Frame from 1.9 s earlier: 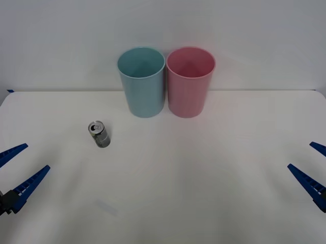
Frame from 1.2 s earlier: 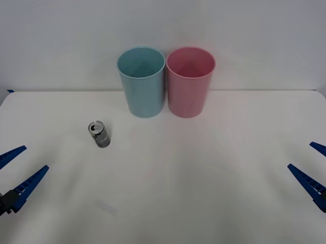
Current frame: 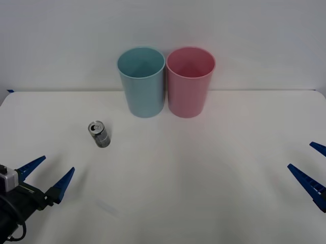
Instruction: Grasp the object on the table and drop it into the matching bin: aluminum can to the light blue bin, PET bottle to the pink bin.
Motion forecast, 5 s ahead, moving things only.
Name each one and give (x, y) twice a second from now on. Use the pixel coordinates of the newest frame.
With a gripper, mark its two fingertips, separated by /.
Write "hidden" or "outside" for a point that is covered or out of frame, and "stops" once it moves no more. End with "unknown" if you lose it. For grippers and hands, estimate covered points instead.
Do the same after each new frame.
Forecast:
aluminum can: (99, 134) (99, 134) (99, 134) (99, 134) (99, 134) (99, 134) (98, 133) (97, 132) (91, 127) (85, 114) (80, 92)
robot's left gripper: (71, 169)/(44, 159) (84, 163)/(57, 157) (95, 156)/(69, 151) (103, 146)/(79, 142) (109, 137)/(84, 133) (112, 131)/(89, 128) (108, 129)/(94, 127) (103, 128)/(101, 128) (98, 124)/(96, 124) (85, 113)/(83, 112) (69, 95)/(67, 94)

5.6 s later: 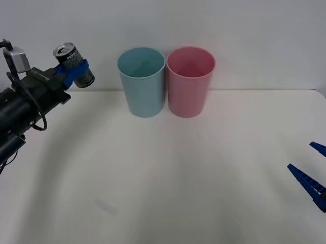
aluminum can: (74, 66) (93, 52) (112, 38) (129, 26) (132, 26) (143, 73) hidden hidden hidden hidden hidden
robot's left gripper: (83, 58)/(82, 58) (107, 37)/(105, 37) (124, 27)/(123, 27) (137, 22)/(136, 21) (141, 23)/(135, 21) (150, 25)/(126, 20) (134, 30)/(111, 25) (108, 45)/(83, 38) (75, 66)/(49, 57) (46, 95)/(18, 81) (25, 123)/outside

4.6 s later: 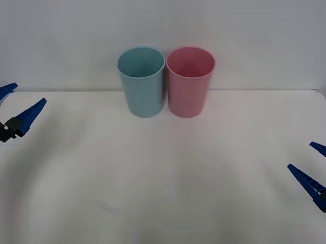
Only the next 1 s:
robot's left gripper: (41, 100)/(13, 86) (22, 128)/outside (10, 143)/outside

